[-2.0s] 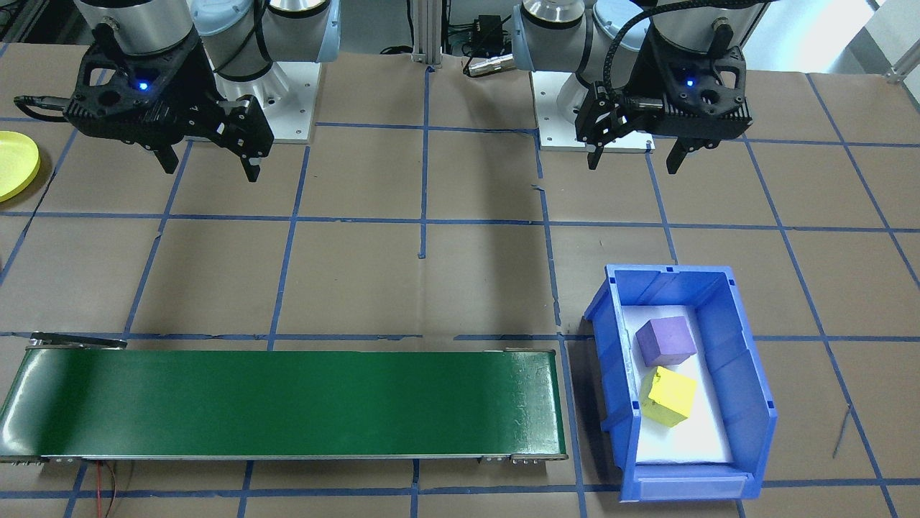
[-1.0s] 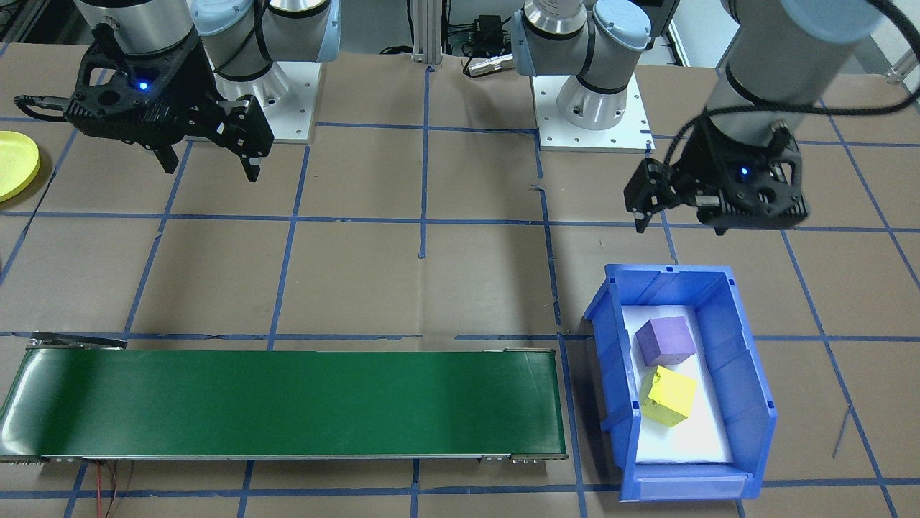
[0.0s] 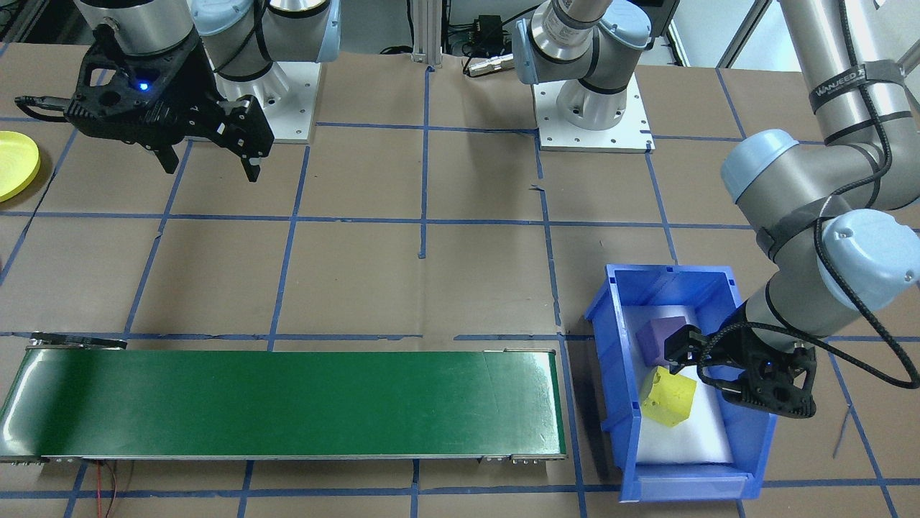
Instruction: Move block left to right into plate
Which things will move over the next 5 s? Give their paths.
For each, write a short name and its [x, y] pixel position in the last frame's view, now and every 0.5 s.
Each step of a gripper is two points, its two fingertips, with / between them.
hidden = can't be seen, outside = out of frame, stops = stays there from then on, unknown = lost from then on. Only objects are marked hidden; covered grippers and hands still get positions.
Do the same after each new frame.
yellow block: [668, 397] [668, 397] [668, 397] [669, 393] [671, 383] [672, 374] [638, 373] [577, 379] [516, 384] [495, 380] [474, 379]
robot's left gripper: [739, 383]/[675, 369] [719, 392]/[661, 373] [704, 394]/[651, 377] [681, 391]/[660, 384] [684, 392]/[671, 387] [698, 372]/[682, 368] [635, 340]/[617, 339] [547, 358]/[527, 357] [543, 365]/[494, 364] [551, 364]/[491, 362] [631, 346]/[566, 349]
robot's right gripper: [252, 176]/[176, 168] [252, 176]/[176, 168] [252, 176]/[177, 168] [253, 176]/[177, 168] [252, 176]/[177, 169] [252, 176]/[176, 169] [252, 176]/[176, 169] [252, 176]/[177, 169] [253, 177]/[177, 169] [250, 177]/[174, 169] [252, 206]/[177, 197]

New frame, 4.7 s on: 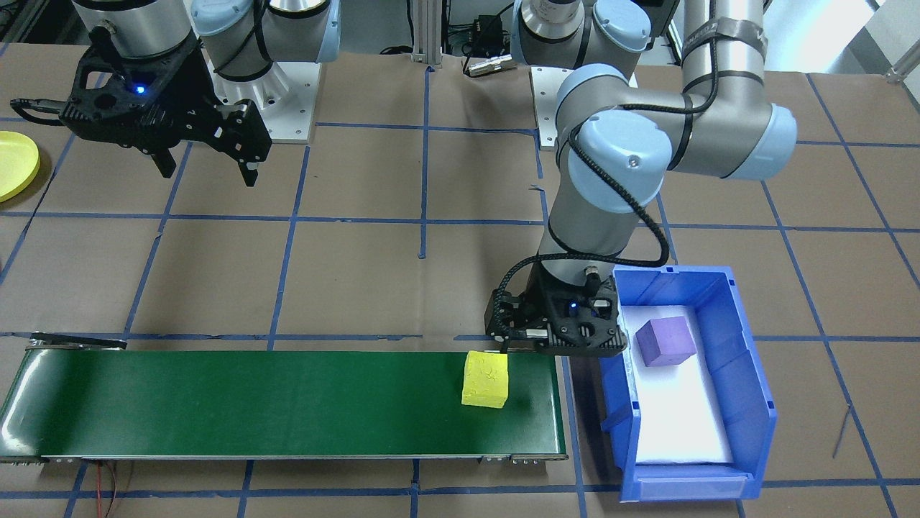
yellow block: [486, 378] [465, 379] [444, 380] [421, 380] [398, 380] [376, 380] [354, 381] [332, 381] [311, 381] [289, 381] [267, 381]
purple block: [666, 341] [666, 341] [666, 341] [667, 342] [668, 342] [651, 345] [609, 352] [568, 359] [543, 370] [520, 381] [497, 393]
robot's left gripper: [569, 353]/[505, 351] [685, 343]/[622, 350] [704, 338]/[651, 349] [693, 337]/[647, 348] [671, 348]/[656, 350] [680, 350]/[666, 351] [667, 347]/[650, 347] [585, 355]/[566, 354] [548, 393]/[523, 391] [546, 392]/[490, 386] [557, 380]/[494, 372]
robot's right gripper: [250, 181]/[174, 173] [258, 235]/[186, 226] [264, 284]/[197, 273] [220, 310]/[153, 306] [130, 335]/[72, 342] [118, 337]/[65, 342] [132, 334]/[82, 341] [133, 335]/[83, 342] [119, 353]/[71, 356] [126, 371]/[81, 372] [137, 369]/[94, 371]

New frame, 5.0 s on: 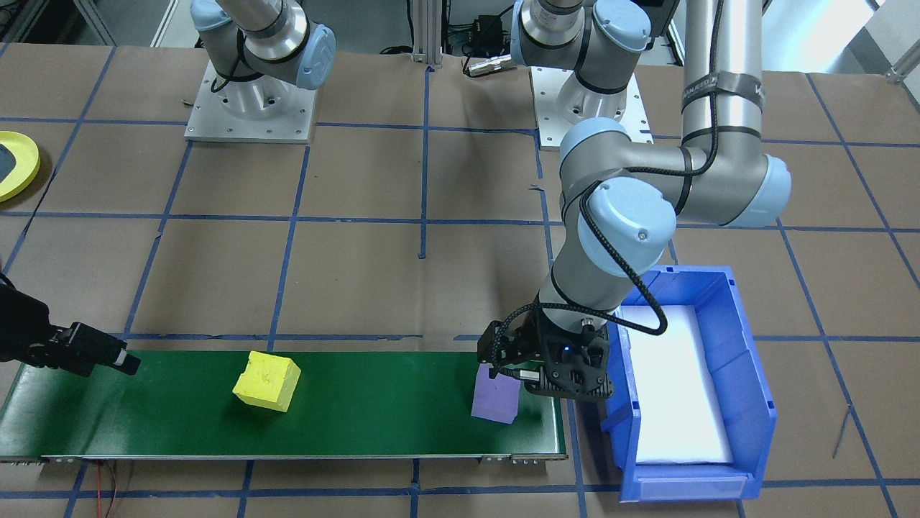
yellow block: [267, 381] [243, 381] [220, 381] [200, 382] [181, 382] [162, 381] [135, 366] [108, 350] hidden hidden hidden
purple block: [497, 393] [474, 393] [451, 393] [428, 393] [405, 393] [382, 393] [358, 393] [335, 393] [312, 393] [289, 393] [267, 393]
robot's left gripper: [557, 380]/[494, 372] [621, 308]/[554, 305] [684, 193]/[613, 189] [682, 180]/[611, 176] [660, 203]/[593, 198] [656, 206]/[587, 199] [670, 194]/[600, 187] stops
robot's right gripper: [137, 369]/[94, 371] [158, 369]/[115, 372] [189, 368]/[144, 371] [190, 369]/[145, 372] [192, 372]/[149, 375] [192, 377]/[155, 378] [172, 379]/[159, 379] [145, 368]/[133, 367] [48, 297]/[36, 296] outside outside

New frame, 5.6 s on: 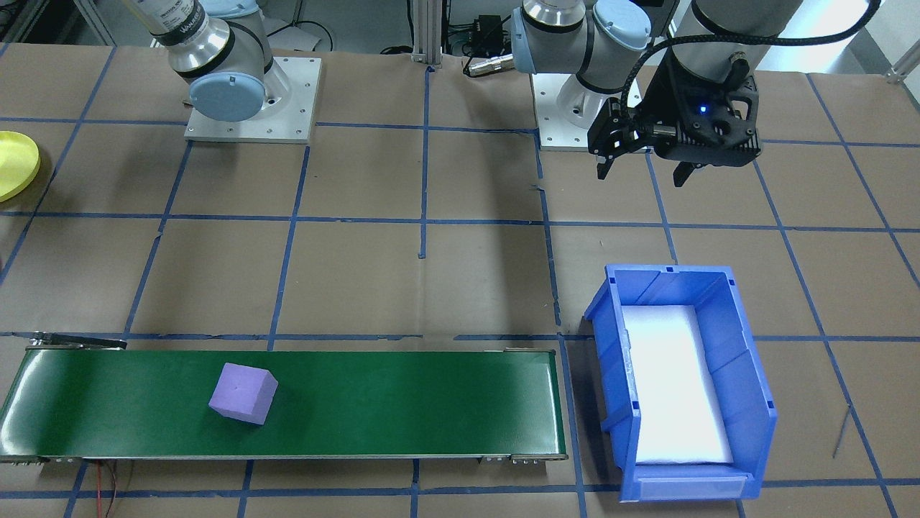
purple block: [243, 393] [220, 393] [197, 393] [174, 393] [152, 392] [131, 391] [110, 391] [98, 389] [91, 386] [86, 384] hidden
robot's left gripper: [675, 181]/[604, 174] [675, 183]/[603, 176] [677, 182]/[606, 175] [683, 171]/[611, 166] [677, 155]/[605, 149] [674, 152]/[602, 145] [682, 160]/[609, 154] [681, 155]/[608, 149] stops
robot's right gripper: outside outside outside outside [59, 305]/[5, 307] [105, 357]/[58, 357] [117, 386]/[75, 383] [123, 400]/[85, 396] [118, 399]/[99, 397] [74, 372]/[54, 371] outside

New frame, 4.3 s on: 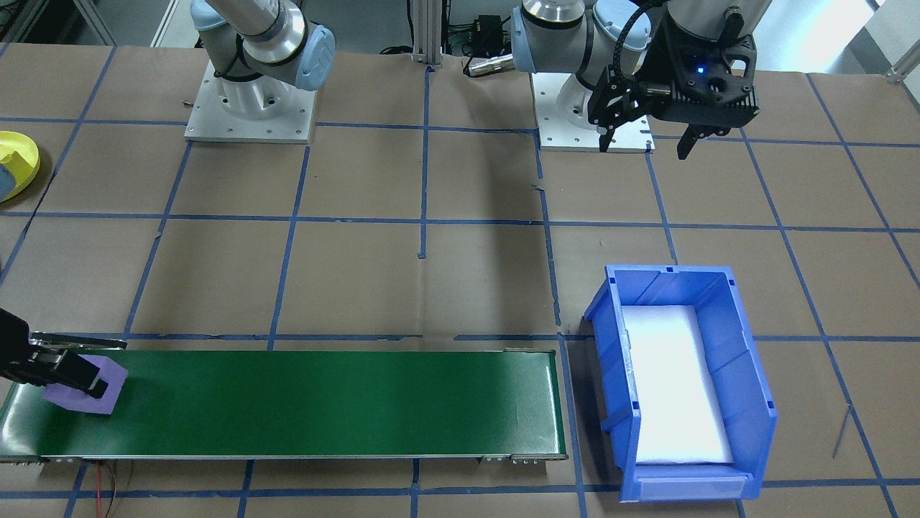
robot's right gripper: [101, 391]/[83, 390] [15, 331]/outside outside outside outside outside outside outside outside [100, 119]/outside [221, 139]/[133, 130]

